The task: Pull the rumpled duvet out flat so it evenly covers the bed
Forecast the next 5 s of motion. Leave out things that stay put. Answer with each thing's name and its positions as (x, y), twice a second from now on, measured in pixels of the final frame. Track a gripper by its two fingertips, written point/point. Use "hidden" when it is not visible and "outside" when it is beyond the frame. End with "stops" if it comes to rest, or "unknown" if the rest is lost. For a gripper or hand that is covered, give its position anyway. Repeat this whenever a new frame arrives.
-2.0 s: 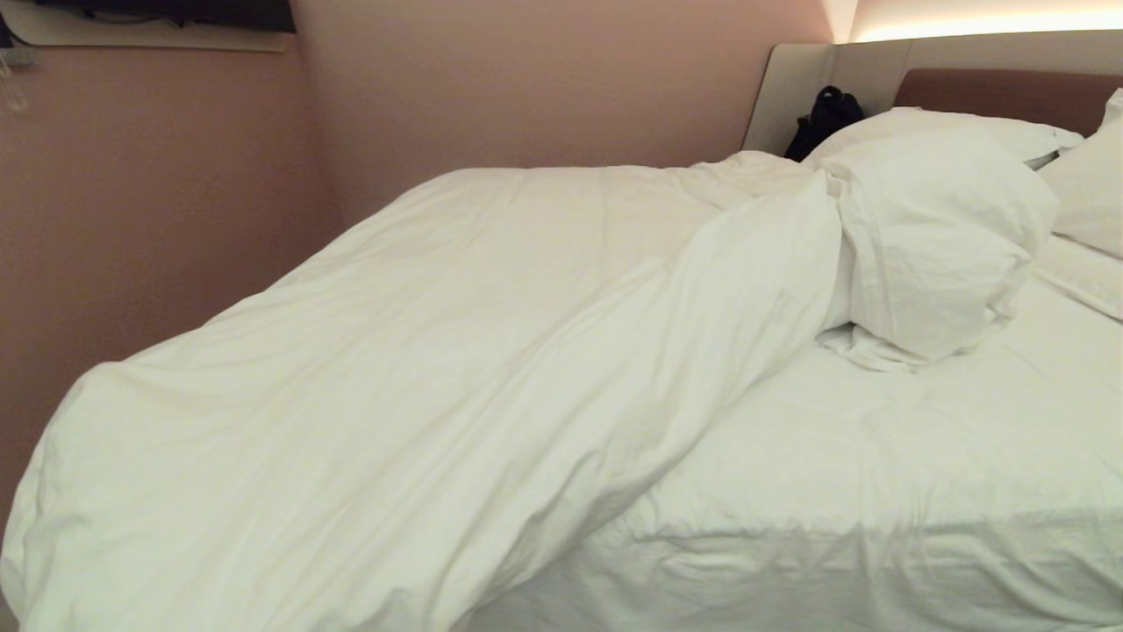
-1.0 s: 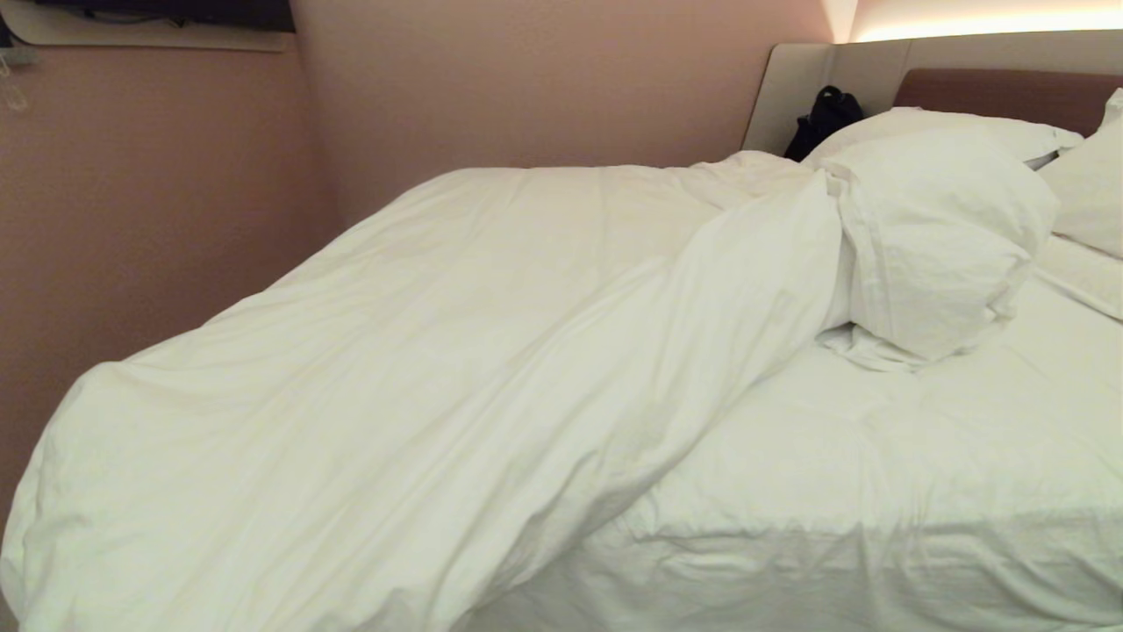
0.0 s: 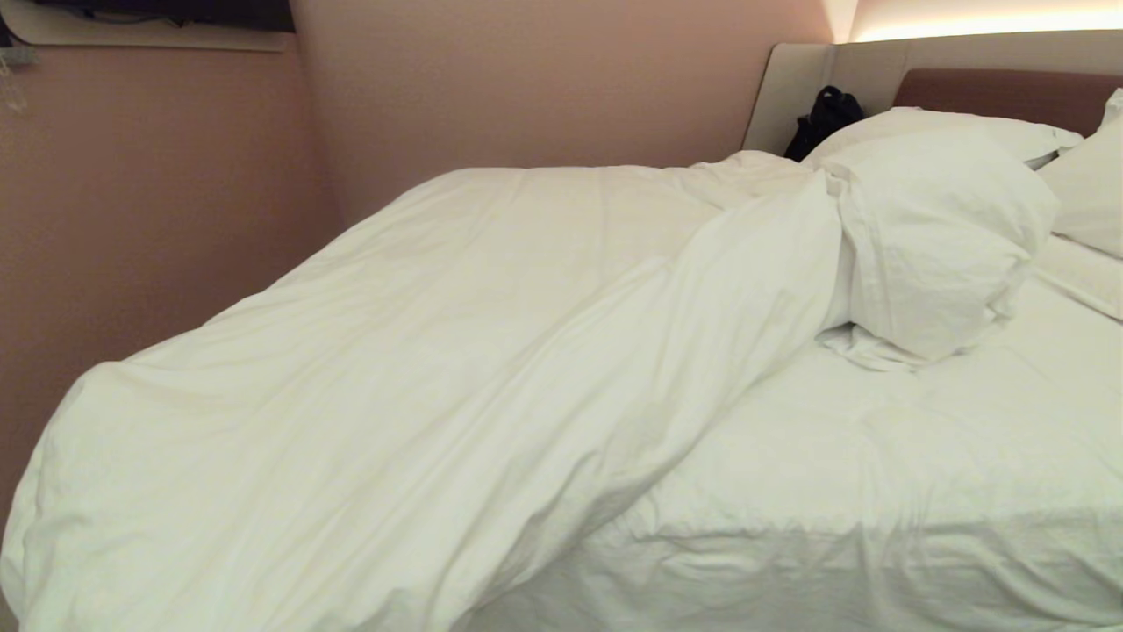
white duvet: (477, 363) (477, 363) (477, 363) (477, 363) (477, 363) (482, 364) (508, 367) (535, 371) (591, 377) (638, 381) (654, 384)

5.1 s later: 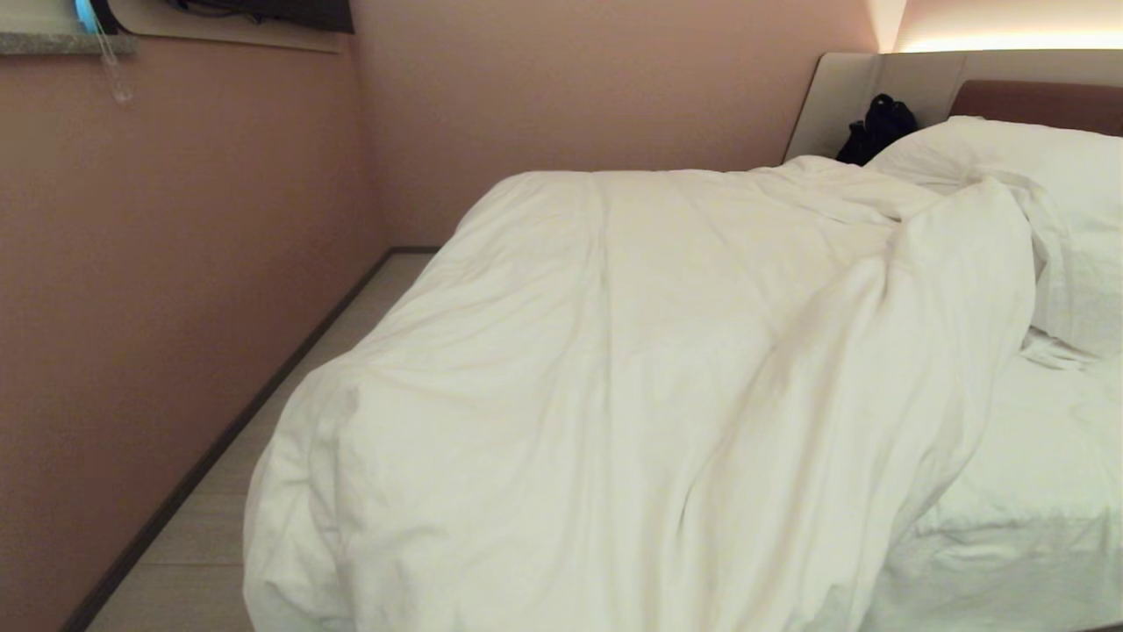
robot's left gripper: outside outside outside (202, 564)/(204, 563) (308, 511)/(311, 510) (292, 527)/(304, 520) (266, 559)/(320, 522) (280, 541)/(343, 498) (299, 560)/(369, 519) (316, 561)/(386, 522) (328, 556)/(383, 527)

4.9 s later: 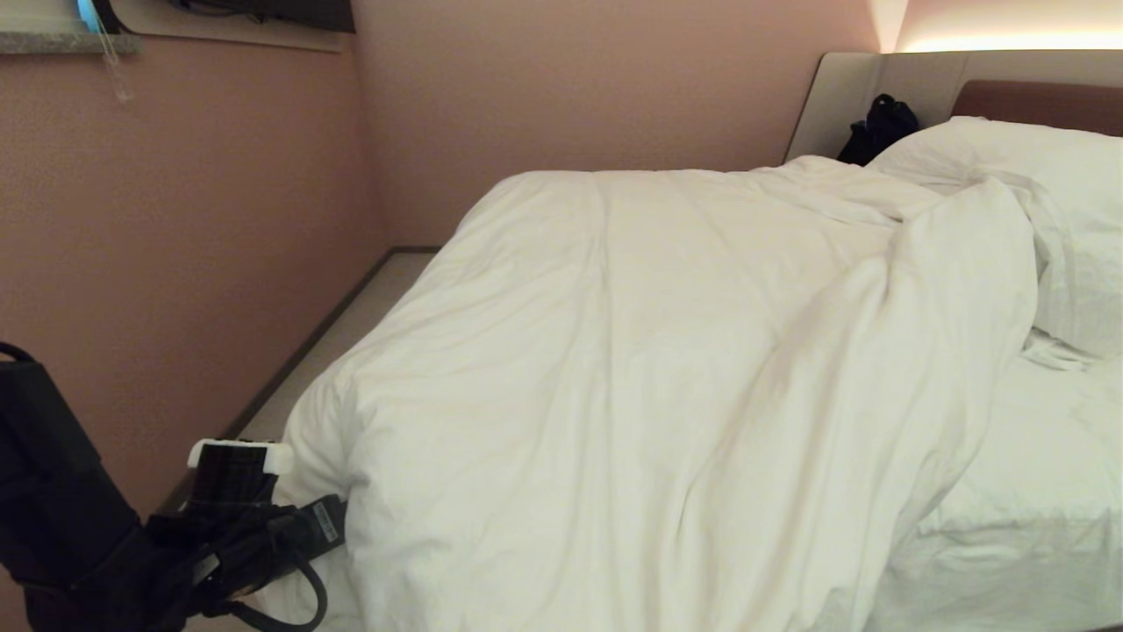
robot's left gripper: (321, 559)/(388, 523) (338, 556)/(370, 539) (352, 550)/(354, 549) (309, 554)/(311, 553) (229, 563)/(232, 562) (205, 565)/(208, 564) (199, 577)/(223, 566) (153, 549)/(229, 518) outside/(71, 435) outside outside

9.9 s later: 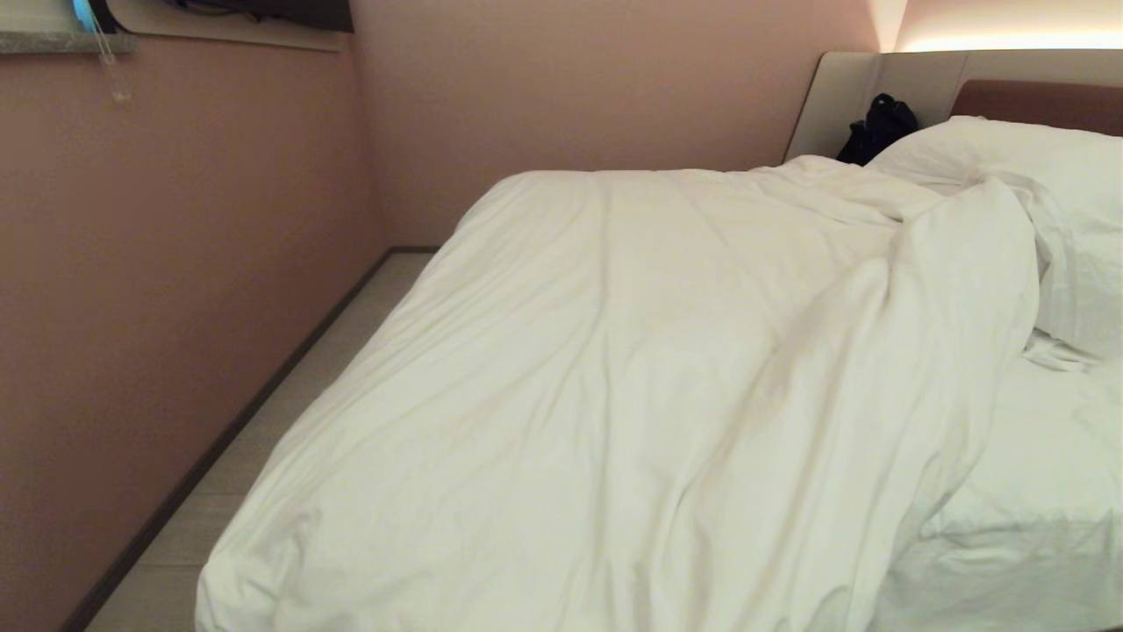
white duvet: (646, 391) (642, 391) (638, 390) (607, 385) (551, 378) (493, 372) (439, 363) (402, 354) (369, 348) (346, 343) (340, 341)

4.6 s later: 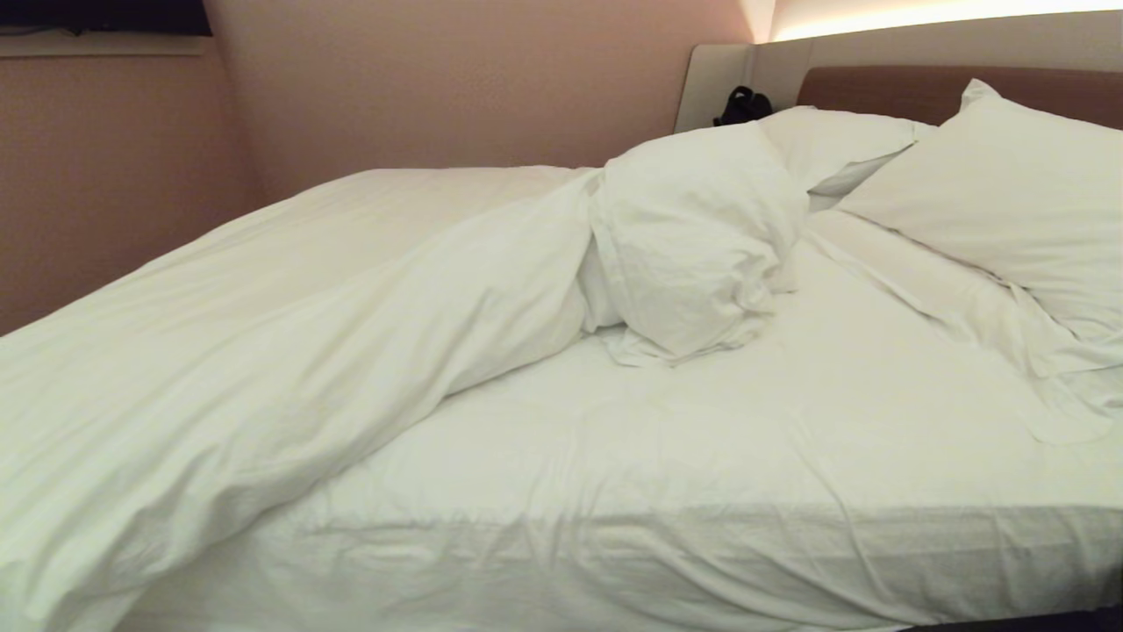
robot's right gripper: outside outside outside outside outside outside outside outside (1095, 528)/(1095, 528) (903, 264)/(903, 264) (806, 258)/(806, 258)

